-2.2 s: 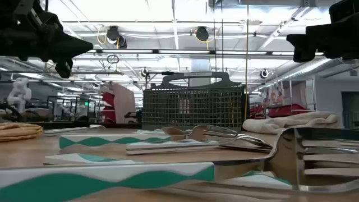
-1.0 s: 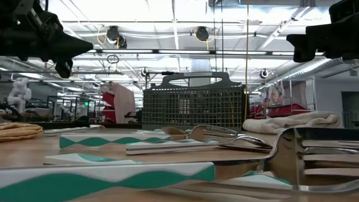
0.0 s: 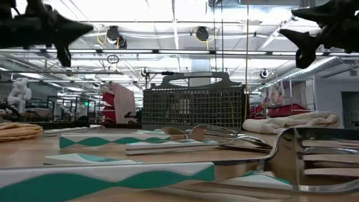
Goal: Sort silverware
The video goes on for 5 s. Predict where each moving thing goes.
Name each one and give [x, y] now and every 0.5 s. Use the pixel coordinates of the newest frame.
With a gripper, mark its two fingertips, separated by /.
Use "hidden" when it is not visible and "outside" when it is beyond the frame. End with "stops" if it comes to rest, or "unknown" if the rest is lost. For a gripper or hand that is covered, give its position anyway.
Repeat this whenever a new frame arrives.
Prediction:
fork with teal and white handle: [74, 131] [74, 131] [74, 131] [74, 131] [74, 131] [74, 131] [74, 131] [74, 131] [75, 130] [106, 88] [137, 45]
robot's left gripper: [92, 25]/[92, 25] [91, 6]/[91, 6] [103, 35]/[103, 35] [95, 70]/[99, 69] [72, 95]/[83, 94] [87, 111]/[97, 110] [85, 122]/[95, 122] [87, 136]/[94, 136] [98, 130]/[99, 130] [122, 92]/[123, 91] [144, 28]/[145, 28]
robot's right gripper: [290, 13]/[280, 30] [284, 19]/[277, 36] [283, 21]/[277, 38] [280, 33]/[276, 51] [280, 39]/[275, 58] [280, 39]/[275, 57] [280, 38]/[275, 57] [280, 39]/[275, 58] [279, 42]/[275, 60] stops

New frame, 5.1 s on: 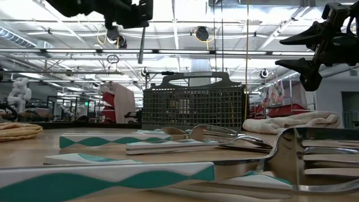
fork with teal and white handle: [143, 37] [155, 61] [162, 80] [163, 94] [163, 98] [162, 97] [162, 97] [162, 97] [162, 97] [161, 99] [160, 102]
robot's left gripper: [147, 24]/[148, 23] [158, 44]/[159, 44] [165, 69]/[165, 69] [161, 79]/[166, 81] [160, 81]/[165, 83] [155, 74]/[161, 75] [170, 49]/[174, 45] [198, 82]/[199, 82] [212, 101]/[212, 101] [202, 103]/[202, 103] [206, 83]/[206, 83]
robot's right gripper: [279, 43]/[275, 61] [277, 45]/[275, 62] [277, 45]/[275, 62] [277, 45]/[275, 62] [277, 45]/[275, 62] [277, 45]/[275, 62] [277, 45]/[275, 62] [276, 48]/[274, 63] [276, 50]/[274, 65] [276, 50]/[274, 65] [273, 69]/[272, 82]

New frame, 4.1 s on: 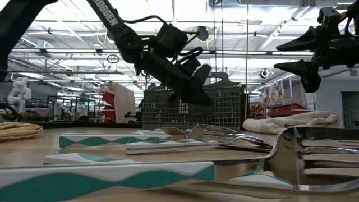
fork with teal and white handle: [162, 97] [161, 100] [160, 102] [159, 105] stops
robot's left gripper: [210, 103]/[210, 103] [203, 103]/[203, 103] [202, 72]/[202, 72] [169, 32]/[169, 32] [159, 35]/[159, 35] [159, 36]/[159, 36] [158, 36]/[159, 36] [157, 39]/[157, 39] stops
robot's right gripper: [276, 50]/[274, 65] [276, 50]/[274, 65] [271, 74]/[271, 86] [256, 86]/[256, 87] [236, 98]/[236, 98] [234, 105]/[234, 105] [235, 106]/[235, 106] [233, 108]/[233, 108] [216, 110]/[216, 110] [221, 113]/[221, 113] [225, 114]/[225, 114]

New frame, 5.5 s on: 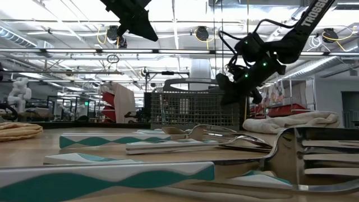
fork with teal and white handle: hidden hidden hidden hidden hidden hidden hidden hidden [321, 54] [265, 45] [235, 47]
robot's left gripper: [156, 40]/[156, 39] [156, 40]/[157, 39] [154, 43]/[154, 42] [140, 46]/[140, 46] [137, 50]/[137, 50] [137, 50]/[137, 50] [137, 50]/[137, 50] [139, 49]/[139, 49] [143, 47]/[143, 47] stops
robot's right gripper: [219, 104]/[219, 104] [213, 106]/[213, 106] [225, 96]/[225, 96] [358, 104]/[347, 118] outside outside outside outside outside [246, 46]/[246, 46] [249, 43]/[249, 43]

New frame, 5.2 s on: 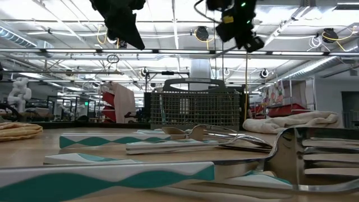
fork with teal and white handle: [229, 50] [221, 75] [221, 84] [220, 93] [214, 105] stops
robot's right gripper: [236, 48]/[236, 48] [227, 72]/[227, 72] [225, 79]/[225, 79] [226, 83]/[223, 80] [228, 82]/[222, 77] [242, 63]/[244, 59] [317, 97]/[321, 96] [317, 114]/[325, 112] [317, 131]/[324, 125] [318, 148]/[325, 142] [318, 147]/[319, 146]

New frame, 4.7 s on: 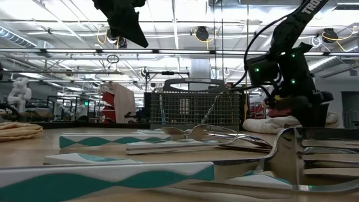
table knife: hidden hidden [244, 111] [197, 73] [189, 60] [185, 81] [180, 102] [179, 107] stops
robot's left gripper: [147, 46]/[147, 46] [146, 47]/[146, 47] [146, 47]/[146, 47] [146, 47]/[146, 47] [146, 48]/[146, 48] [145, 49]/[146, 49] [145, 49]/[146, 49] [144, 51]/[144, 51] [140, 54]/[140, 53] [136, 56]/[136, 56] [136, 57]/[136, 56]
robot's right gripper: [318, 147]/[323, 144] [313, 143]/[313, 143] [248, 116]/[248, 116] [188, 65]/[188, 65] [189, 52]/[189, 52] [183, 72]/[183, 72] [181, 72]/[186, 74] [193, 37]/[195, 40] [202, 84]/[196, 83] [198, 116]/[188, 112] [194, 134]/[186, 129]

